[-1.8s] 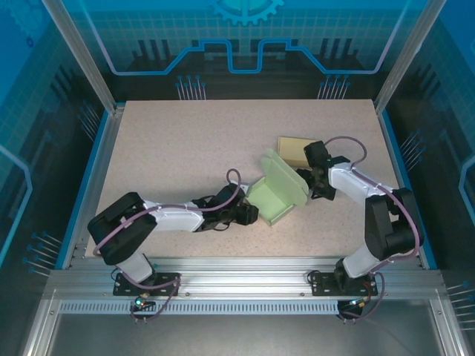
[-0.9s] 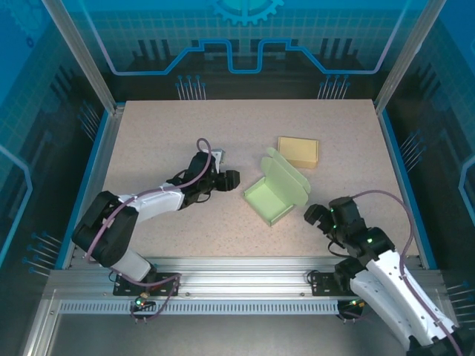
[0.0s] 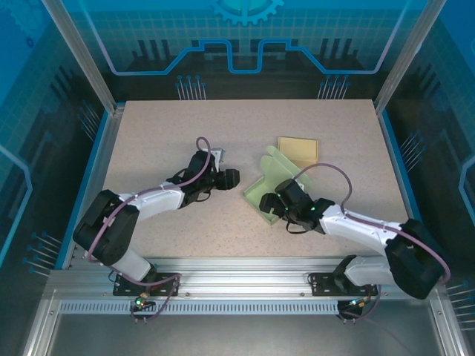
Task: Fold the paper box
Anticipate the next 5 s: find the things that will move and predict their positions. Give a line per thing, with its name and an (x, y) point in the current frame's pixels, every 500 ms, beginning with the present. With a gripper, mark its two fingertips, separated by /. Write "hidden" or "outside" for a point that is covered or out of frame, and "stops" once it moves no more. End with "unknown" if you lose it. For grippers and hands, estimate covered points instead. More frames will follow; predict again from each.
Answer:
green paper box: (276, 185) (259, 169) (258, 168) (258, 168) (259, 168) (263, 166) (264, 168) (263, 169) (261, 167) (258, 168) (250, 160)
robot's left gripper: (222, 175)/(237, 175) (218, 169)/(233, 170) (218, 138)/(230, 147) (234, 140)/(242, 149) (242, 143)/(248, 151) (245, 151)/(246, 152) (243, 155)/(243, 155) (242, 156)/(242, 157) (238, 155)/(238, 155) (239, 157)/(239, 157) (229, 151)/(229, 151)
robot's right gripper: (265, 203)/(287, 210) (255, 188)/(276, 190) (270, 176)/(295, 173) (284, 170)/(307, 169) (283, 165)/(305, 165) (284, 166)/(305, 164) (289, 161)/(306, 159) (284, 164)/(297, 161) (282, 161)/(286, 160) (281, 163)/(282, 163) (271, 150)/(271, 150)

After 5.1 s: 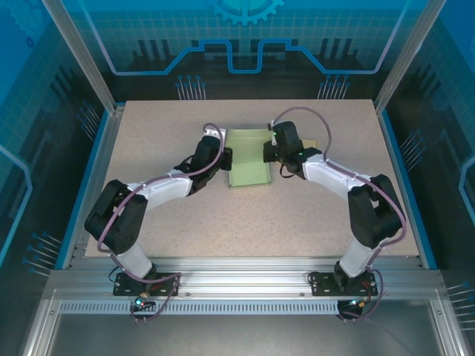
green paper box: (249, 157) (243, 160) (240, 161) (237, 167) (234, 173) (234, 172) (233, 171) (237, 174) (240, 174) (244, 173) (245, 173)
robot's left gripper: (227, 150)/(228, 150) (222, 153)/(223, 153) (222, 156)/(223, 156) (221, 165)/(222, 164) (219, 169)/(220, 169) (220, 169)/(221, 169) (220, 170)/(221, 170) (227, 178)/(228, 178) (221, 180)/(231, 179) (213, 181)/(230, 179) (197, 172)/(222, 171)
robot's right gripper: (268, 147)/(269, 147) (261, 149)/(261, 148) (259, 153)/(260, 153) (258, 160)/(259, 160) (255, 166)/(256, 166) (254, 164)/(254, 164) (252, 162)/(253, 162) (246, 171)/(247, 171) (258, 182)/(258, 182) (264, 181)/(266, 181) (275, 162)/(289, 162)

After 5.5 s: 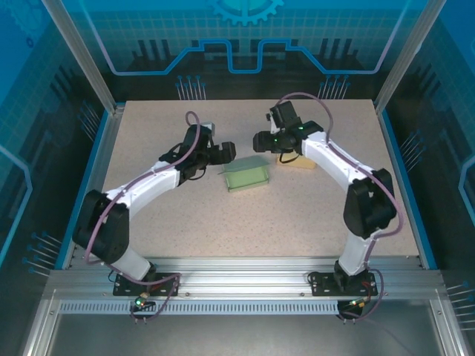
green paper box: (246, 174) (246, 175) (247, 176) (247, 178) (242, 183) (238, 187) (235, 185) (233, 180) (235, 175) (252, 168) (255, 168)
robot's left gripper: (207, 152)/(230, 149) (211, 167)/(229, 166) (210, 184)/(224, 181) (210, 182)/(223, 179) (209, 179)/(223, 175) (213, 181)/(219, 179) (213, 176)/(214, 176) (213, 174)/(215, 173) (203, 172)/(213, 169) (228, 181)/(243, 205) (233, 164)/(244, 181)
robot's right gripper: (258, 145)/(274, 145) (258, 167)/(272, 167) (260, 175)/(273, 175) (259, 175)/(271, 175) (252, 187)/(268, 185) (253, 188)/(271, 190) (245, 183)/(258, 189) (243, 181)/(250, 186) (248, 176)/(253, 181) (262, 170)/(267, 176) (265, 170)/(269, 177)

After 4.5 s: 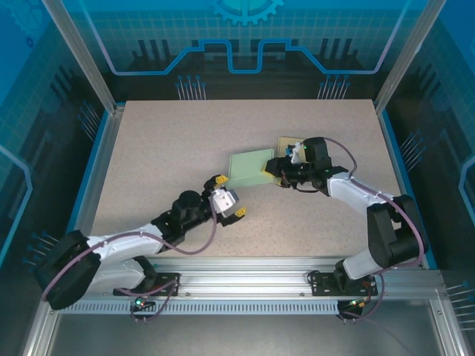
green paper box: (252, 168) (255, 168) (255, 166) (249, 177) (245, 188) (246, 193) stops
robot's left gripper: (228, 181)/(243, 206) (233, 164)/(244, 181) (239, 168)/(243, 176) (233, 176)/(237, 185) (226, 195)/(228, 205) (228, 195)/(231, 205) (233, 190)/(236, 205) (233, 183)/(237, 203) (226, 173)/(234, 192) (205, 183)/(220, 191) (209, 186)/(223, 193)
robot's right gripper: (263, 170)/(267, 176) (265, 170)/(269, 176) (264, 167)/(271, 176) (271, 164)/(284, 178) (284, 164)/(307, 172) (276, 174)/(301, 173) (270, 178)/(284, 174) (266, 181)/(276, 178) (268, 182)/(278, 179) (269, 179)/(282, 177) (266, 183)/(278, 180)

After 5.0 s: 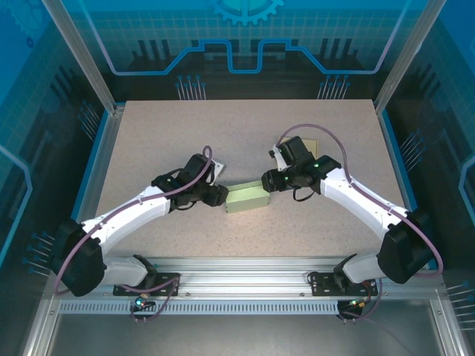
robot's left gripper: (209, 186)/(223, 193) (213, 184)/(227, 190) (214, 184)/(229, 189) (218, 186)/(228, 190) (224, 187)/(232, 190) (223, 185)/(227, 187) (224, 185)/(226, 185) (225, 186)/(227, 187) (227, 186)/(229, 187) (228, 186)/(235, 188) (231, 186)/(233, 186)

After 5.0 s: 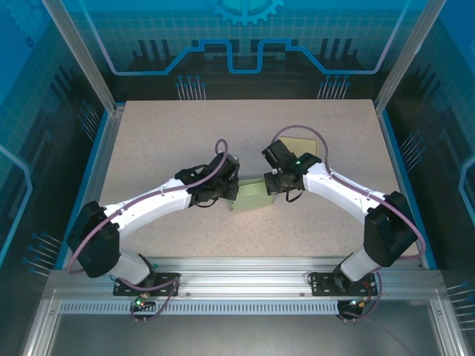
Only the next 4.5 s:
green paper box: (252, 194) (252, 195) (253, 195) (255, 194) (255, 194) (254, 194) (250, 193) (245, 190) (242, 189) (239, 189)
robot's left gripper: (231, 186)/(233, 186) (230, 188)/(231, 188) (232, 190)/(232, 190) (234, 189)/(235, 189) (234, 187)/(234, 187) (233, 189)/(233, 189) (230, 187)/(231, 187) (223, 180)/(225, 179) (215, 182)/(230, 181) (206, 176)/(229, 171)
robot's right gripper: (275, 185)/(275, 185) (273, 185)/(274, 185) (274, 185)/(274, 184) (275, 184)/(275, 184) (275, 184)/(276, 184) (275, 185)/(275, 184) (273, 186)/(273, 186) (266, 184)/(266, 184) (260, 182)/(260, 182) (258, 181)/(259, 181)

